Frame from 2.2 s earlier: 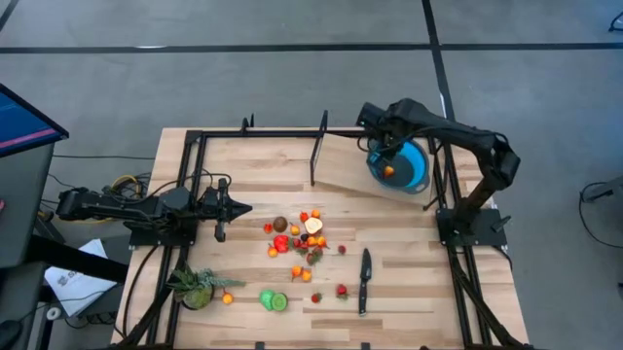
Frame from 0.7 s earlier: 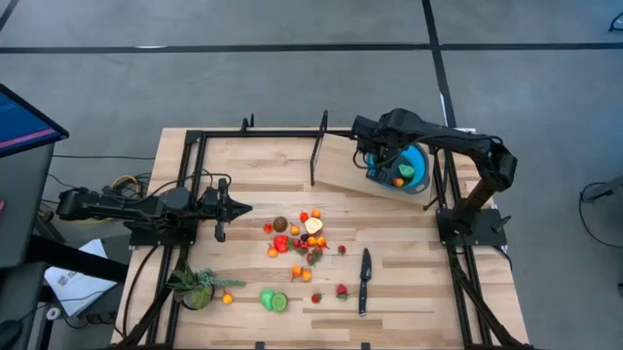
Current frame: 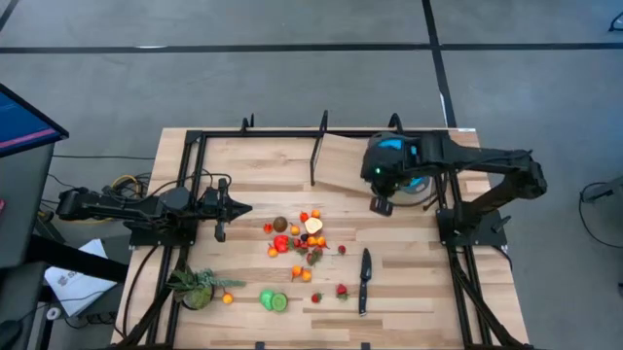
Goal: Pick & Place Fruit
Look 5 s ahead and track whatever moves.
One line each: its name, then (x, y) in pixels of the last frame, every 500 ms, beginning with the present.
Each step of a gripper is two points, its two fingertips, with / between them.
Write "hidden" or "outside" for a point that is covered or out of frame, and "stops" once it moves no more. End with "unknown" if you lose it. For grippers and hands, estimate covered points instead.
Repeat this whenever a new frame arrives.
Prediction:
robot's right gripper: (372, 189)/(372, 189) (373, 225)/(373, 225) (376, 254)/(376, 254) (373, 284)/(373, 284) (360, 297)/(364, 296) (357, 306)/(365, 305) (358, 305)/(366, 304) (362, 303)/(370, 301) (360, 303)/(373, 300) (362, 305)/(373, 302) (362, 307)/(371, 305)

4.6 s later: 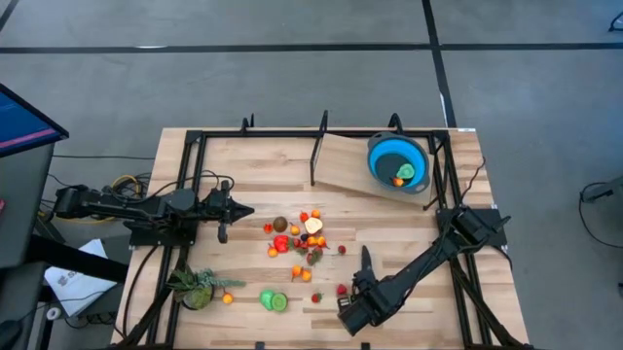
black knife: (366, 278) (366, 278) (365, 278) (365, 278) (363, 275) (355, 254) (344, 217) (348, 188) (343, 166) (341, 158) hidden
robot's right gripper: (362, 305)/(372, 303) (363, 306)/(371, 305) (365, 306)/(370, 305) (365, 307)/(370, 306) (366, 307)/(371, 305) (358, 282)/(363, 280) (348, 238)/(352, 235) (359, 210)/(363, 207) (349, 190)/(353, 188) (345, 175)/(349, 173) (346, 176)/(350, 174)

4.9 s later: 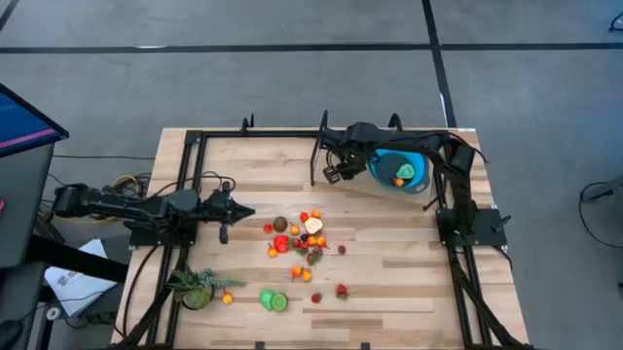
robot's right gripper: (346, 176)/(350, 175) (343, 177)/(353, 172) (338, 178)/(343, 175) (341, 189)/(341, 189) (333, 219)/(333, 219) (336, 218)/(336, 218) (335, 231)/(335, 231) (357, 235)/(357, 235) (365, 251)/(365, 251) (362, 247)/(362, 247) (362, 236)/(362, 236)

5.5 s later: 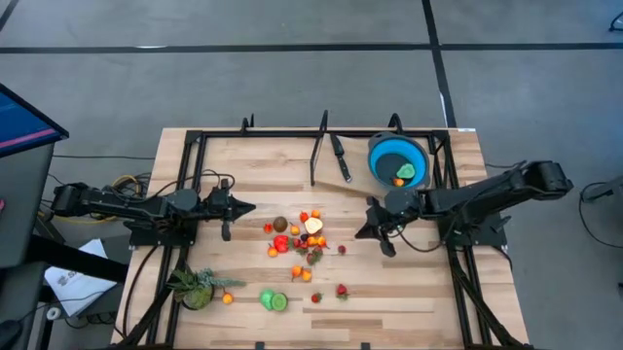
robot's right gripper: (355, 238)/(355, 237) (347, 253)/(343, 240) (339, 259)/(336, 245) (344, 256)/(341, 243) (343, 253)/(341, 244) (342, 255)/(339, 243) (339, 257)/(336, 245) (342, 254)/(340, 246) (341, 253)/(340, 247) stops

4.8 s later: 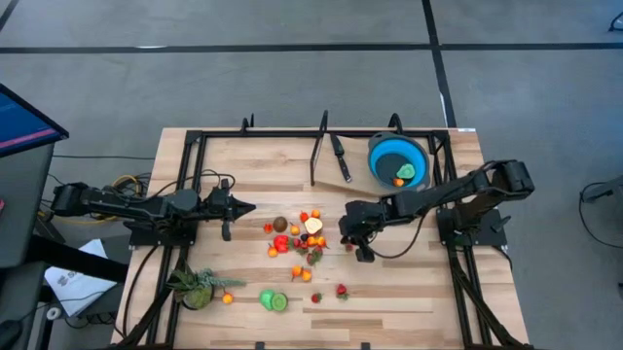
small red strawberry: (349, 247) hidden hidden hidden (370, 239) hidden hidden hidden hidden hidden hidden
robot's right gripper: (342, 244)/(341, 244) (341, 252)/(339, 243) (342, 250)/(340, 243) (342, 249)/(341, 242) (361, 241)/(360, 234) (366, 237)/(366, 230) (365, 241)/(364, 234) stops

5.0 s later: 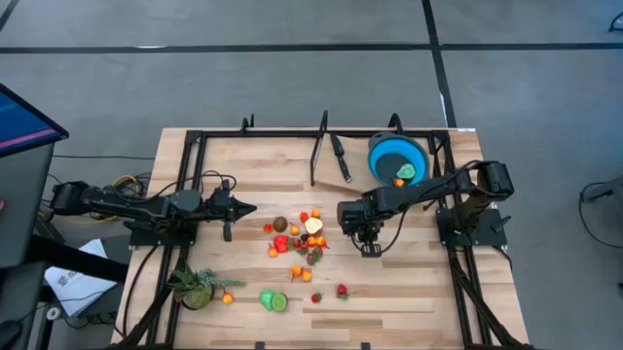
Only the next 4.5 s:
robot's right gripper: (362, 238)/(362, 238) (369, 205)/(369, 205) (383, 158)/(383, 158) (391, 152)/(391, 152) (385, 152)/(386, 147) (381, 154)/(382, 147) (358, 160)/(358, 160) (346, 209)/(346, 209) (327, 240)/(327, 240) (313, 237)/(313, 237)

